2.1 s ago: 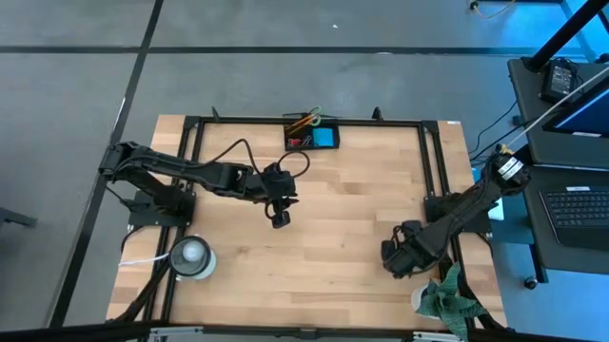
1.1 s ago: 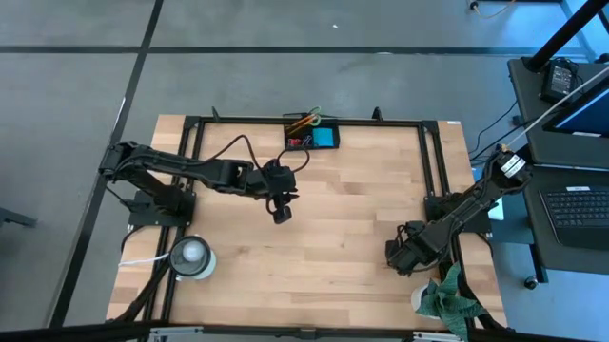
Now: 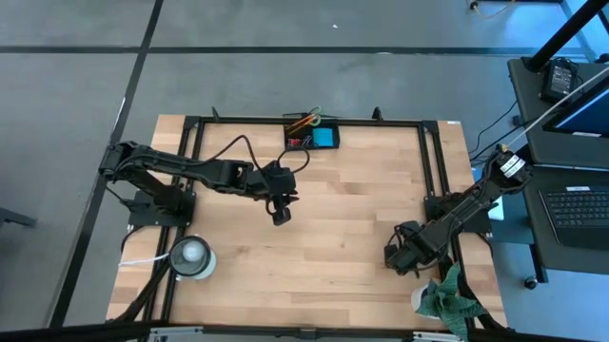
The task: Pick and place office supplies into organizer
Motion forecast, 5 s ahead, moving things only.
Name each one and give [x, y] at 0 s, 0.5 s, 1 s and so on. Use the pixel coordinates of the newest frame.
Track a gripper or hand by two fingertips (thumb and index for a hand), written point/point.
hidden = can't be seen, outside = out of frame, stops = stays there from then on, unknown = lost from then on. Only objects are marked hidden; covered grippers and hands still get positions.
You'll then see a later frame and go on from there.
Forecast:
black pen: [410, 261] [395, 254] [375, 242] [352, 228] [345, 225] [342, 225] [339, 225] stops
robot's left gripper: [297, 194]/[298, 198] [298, 203]/[299, 207] [302, 211]/[302, 215] [314, 207]/[314, 212] [322, 215]/[322, 220] [326, 216]/[324, 224] [323, 218]/[320, 226] [326, 216]/[324, 224] [330, 218]/[329, 226] stops
robot's right gripper: [409, 253]/[411, 253] [398, 250]/[400, 248] [372, 239]/[373, 238] [352, 227]/[354, 225] [345, 226]/[346, 224] [342, 228]/[343, 226] stops

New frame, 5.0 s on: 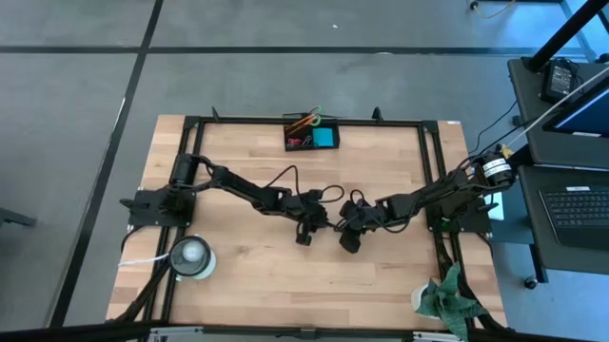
robot's left gripper: [328, 222]/[327, 227] [328, 221]/[327, 228] [328, 222]/[327, 228] [329, 218]/[327, 228] [326, 218]/[324, 227] [327, 220]/[326, 228] [329, 222]/[328, 227] [328, 225]/[327, 228] [328, 225]/[327, 228] [324, 226]/[323, 229] [299, 205]/[299, 208]
robot's right gripper: [339, 230]/[340, 228] [338, 230]/[339, 228] [338, 230]/[339, 228] [338, 230]/[339, 228] [338, 230]/[339, 228] [337, 230]/[338, 228] [337, 230]/[338, 228] [337, 230]/[338, 228] [335, 233]/[338, 224] [348, 229]/[354, 219] [353, 228]/[359, 218]

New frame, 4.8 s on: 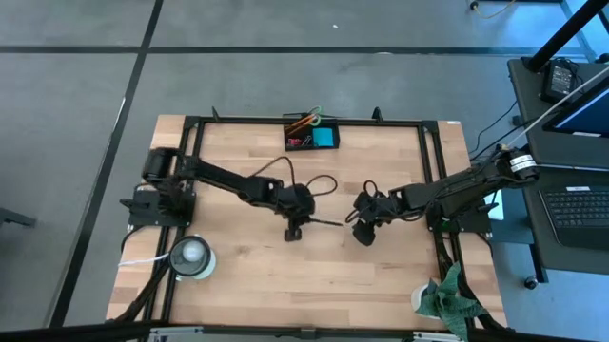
human hand: outside outside outside outside outside outside [280, 340]/[272, 337] [287, 340]/[281, 336] [295, 340]/[290, 334] stops
robot's left gripper: [311, 219]/[311, 222] [286, 174]/[287, 177] [270, 125]/[271, 128] [265, 121]/[265, 124] [275, 110]/[274, 113] [289, 109]/[287, 110] [289, 106]/[286, 107] [295, 114]/[292, 114] [296, 119]/[293, 119] [298, 120]/[294, 120] [301, 125]/[297, 124]
robot's right gripper: [353, 228]/[358, 218] [351, 228]/[357, 218] [349, 226]/[355, 216] [347, 221]/[353, 212] [345, 221]/[352, 212] [345, 221]/[351, 212] [345, 221]/[351, 212] stops

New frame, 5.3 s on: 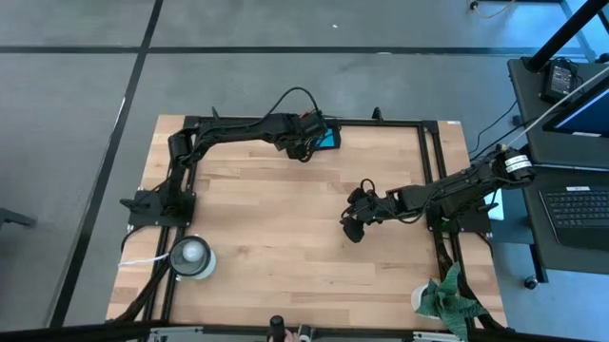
human hand: [296, 335]/[286, 331] [295, 335]/[284, 331] [278, 339]/[262, 333] outside outside outside outside outside outside outside outside
robot's left gripper: [302, 127]/[298, 127] [305, 125]/[301, 125] [303, 119]/[299, 121] [298, 136]/[298, 141] [281, 141]/[280, 145] [239, 148]/[239, 152] [225, 153]/[225, 157] [228, 146]/[229, 149] [232, 149]/[234, 152] stops
robot's right gripper: [340, 222]/[347, 213] [340, 222]/[347, 213] [340, 222]/[347, 213] [340, 222]/[346, 213] [336, 213]/[339, 203] [359, 202]/[359, 191] [377, 194]/[375, 180] [385, 195]/[382, 181] [387, 195]/[384, 181] [378, 203]/[377, 190] [380, 199]/[379, 187]

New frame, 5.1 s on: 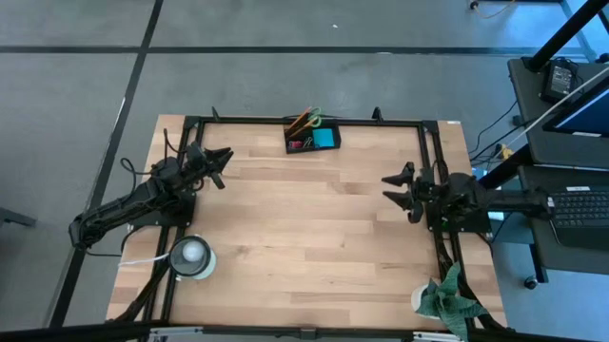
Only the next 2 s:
robot's right gripper: [382, 194]/[381, 182] [383, 180]/[385, 169] [383, 185]/[384, 173] stops

